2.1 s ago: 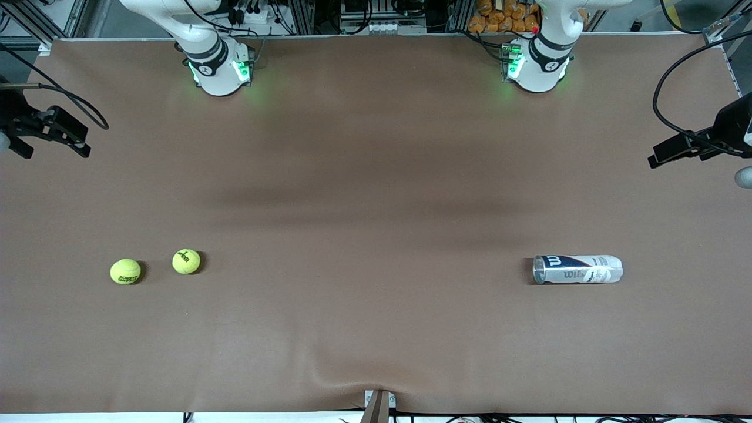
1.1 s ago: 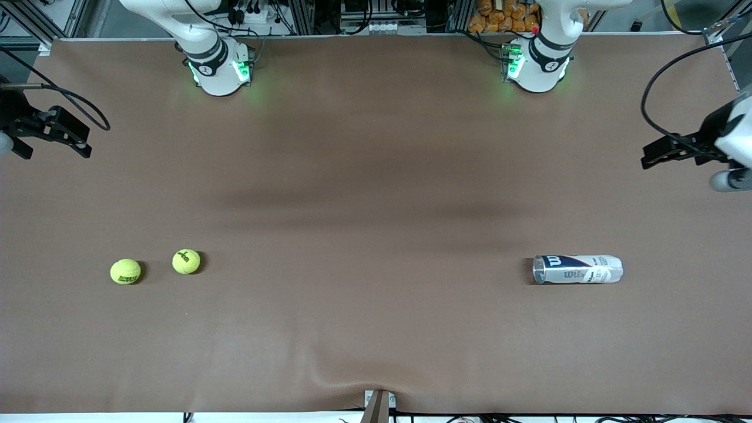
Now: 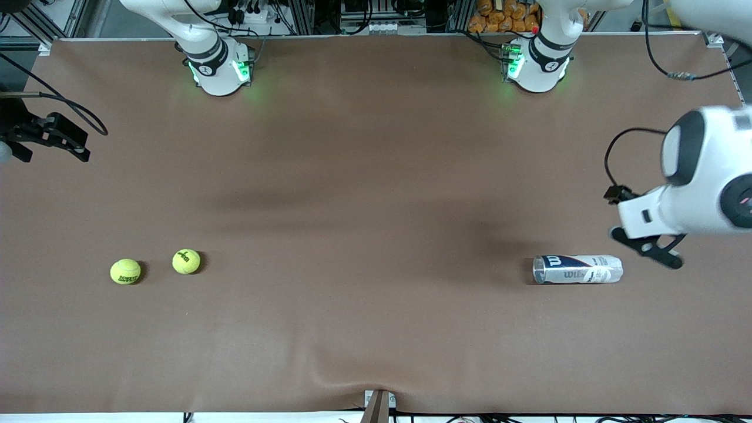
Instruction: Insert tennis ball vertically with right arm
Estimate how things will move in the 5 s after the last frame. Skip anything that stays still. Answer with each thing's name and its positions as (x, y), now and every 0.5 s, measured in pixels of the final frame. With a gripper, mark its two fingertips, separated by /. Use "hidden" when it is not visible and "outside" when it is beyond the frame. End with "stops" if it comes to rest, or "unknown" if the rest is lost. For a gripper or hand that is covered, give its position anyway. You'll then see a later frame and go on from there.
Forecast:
yellow tennis ball: (186, 261) (186, 261) (186, 261) (186, 261) (186, 261) (186, 261) (186, 260) (188, 259) (189, 259) (159, 247) (115, 217)
clear tennis ball can: (577, 269) (577, 269) (577, 269) (577, 269) (577, 270) (577, 272) (567, 275) (551, 280) (534, 285) (468, 282) (400, 275)
robot's left gripper: (613, 203)/(652, 222) (599, 225)/(628, 252) (580, 242)/(600, 271) (576, 254)/(591, 285) (569, 257)/(583, 287) (567, 259)/(581, 289) (569, 264)/(578, 286) (565, 273)/(573, 293) (526, 275)/(534, 297) (457, 270)/(469, 291) (396, 267)/(412, 286)
robot's right gripper: (34, 158)/(87, 158) (74, 200)/(121, 198) (129, 229)/(167, 227) (149, 247)/(184, 245) (167, 260)/(199, 258) (171, 262)/(201, 260) (177, 262)/(207, 262) (179, 263)/(209, 263) (182, 265)/(202, 266) (160, 263)/(183, 264) (109, 224)/(137, 226)

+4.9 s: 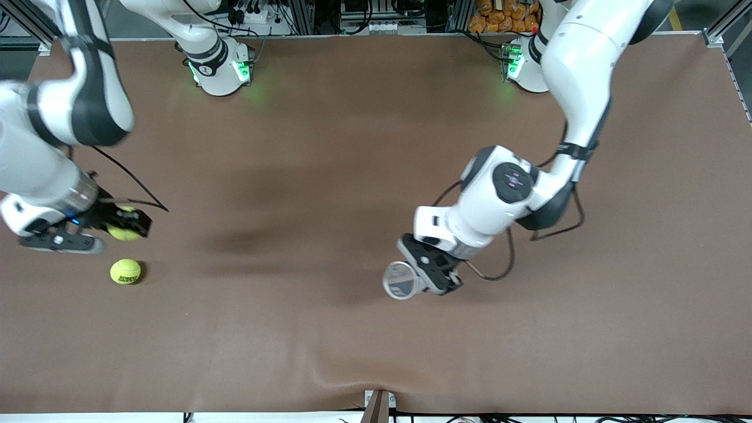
yellow tennis ball: (125, 224) (76, 185) (77, 188) (78, 188) (129, 200) (195, 215) (253, 226) (291, 228) (308, 221) (316, 223) (309, 226)
clear tennis ball can: (409, 277) (362, 267) (329, 248) (322, 237) stops
robot's left gripper: (410, 270)/(425, 289) (355, 262)/(372, 279) (315, 245)/(331, 261) (307, 234)/(323, 248) stops
robot's right gripper: (119, 234)/(147, 235) (70, 195)/(104, 197) (73, 197)/(106, 199) (72, 197)/(105, 199) (88, 208)/(119, 209) (181, 224)/(209, 229) (250, 231)/(276, 238) (278, 231)/(302, 239) (300, 221)/(324, 228) (306, 223)/(329, 229) (295, 228)/(319, 234)

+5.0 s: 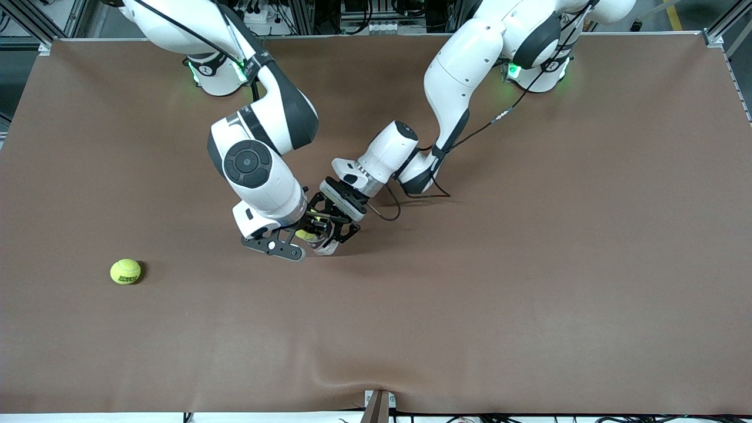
yellow tennis ball: (309, 226) (311, 227) (319, 232) (322, 236) stops
robot's right gripper: (295, 228)/(319, 234) (291, 224)/(325, 234) (263, 225)/(299, 235) (129, 239)/(170, 241) (77, 265)/(119, 261) (72, 274)/(109, 269) (96, 280)/(130, 276) (99, 277)/(133, 272) (106, 275)/(138, 270) (114, 276)/(136, 273) (106, 270)/(132, 266)

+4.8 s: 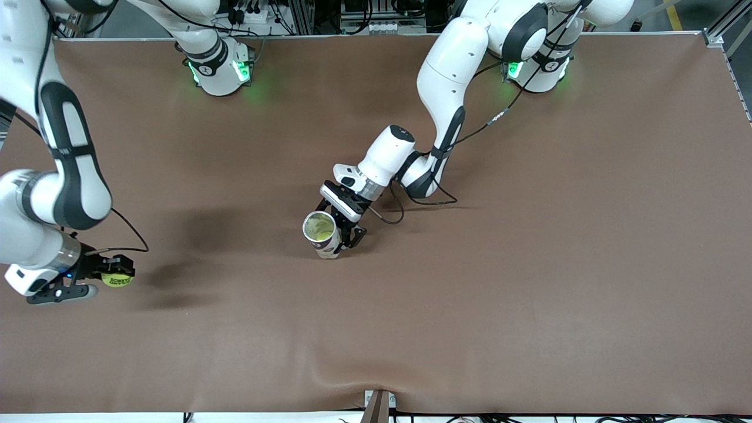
yellow tennis ball: (116, 274) (165, 258) (215, 242) (274, 229) (306, 227) (312, 228) stops
robot's right gripper: (107, 277)/(131, 273) (118, 258)/(145, 257) (187, 244)/(213, 250) (267, 221)/(291, 232) (302, 221)/(325, 232) (299, 223)/(323, 235) (298, 219)/(330, 236) (290, 221)/(323, 237) (282, 226)/(316, 240) (278, 227)/(311, 242) (268, 213)/(303, 226)

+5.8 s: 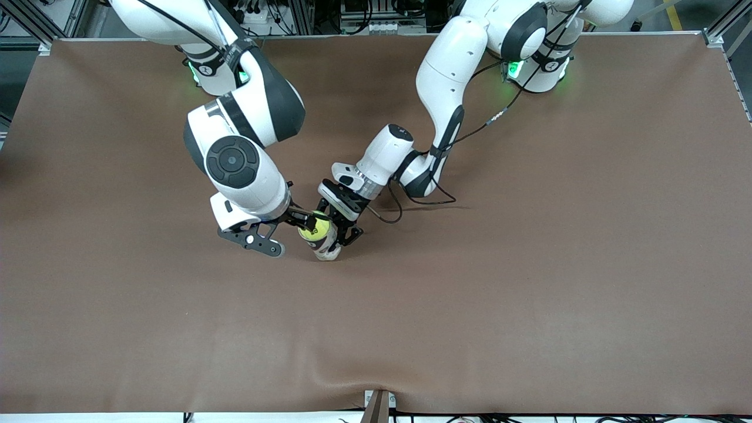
robot's left gripper: (314, 237)/(328, 251) (314, 237)/(328, 251) (314, 237)/(328, 251) (314, 236)/(329, 251) (313, 231)/(335, 252) (313, 232)/(335, 253) (311, 230)/(334, 251) (311, 228)/(334, 249) (324, 224)/(348, 244) (348, 199)/(372, 220) (417, 202)/(449, 221)
robot's right gripper: (268, 212)/(303, 225) (263, 207)/(299, 220) (273, 209)/(309, 221) (276, 214)/(310, 226) (268, 213)/(302, 225) (208, 196)/(248, 210) (111, 177)/(157, 186) (48, 182)/(97, 183) (50, 179)/(98, 179) (25, 178)/(76, 179) (21, 158)/(75, 158)

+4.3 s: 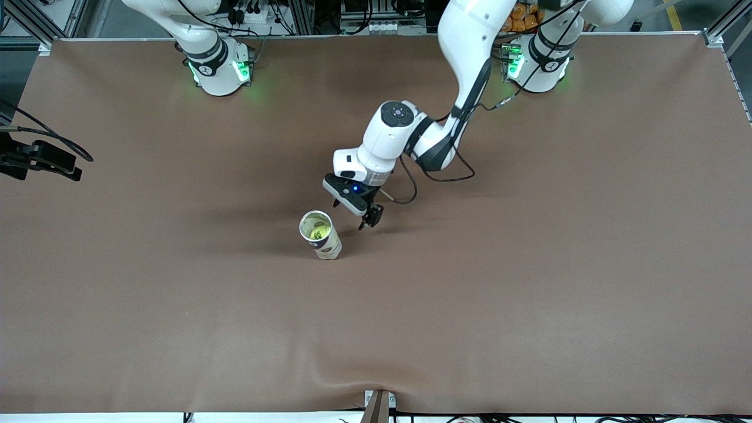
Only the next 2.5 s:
robot's left gripper: (336, 206)/(359, 227) (383, 196)/(411, 217) (491, 220)/(529, 233) (586, 212)/(631, 217) (644, 174)/(692, 170) (656, 161)/(704, 156)
robot's right gripper: (29, 175)/(79, 176) (23, 169)/(77, 169) (14, 144)/(69, 144) (17, 148)/(72, 148) (14, 150)/(68, 150) (7, 149)/(61, 151)

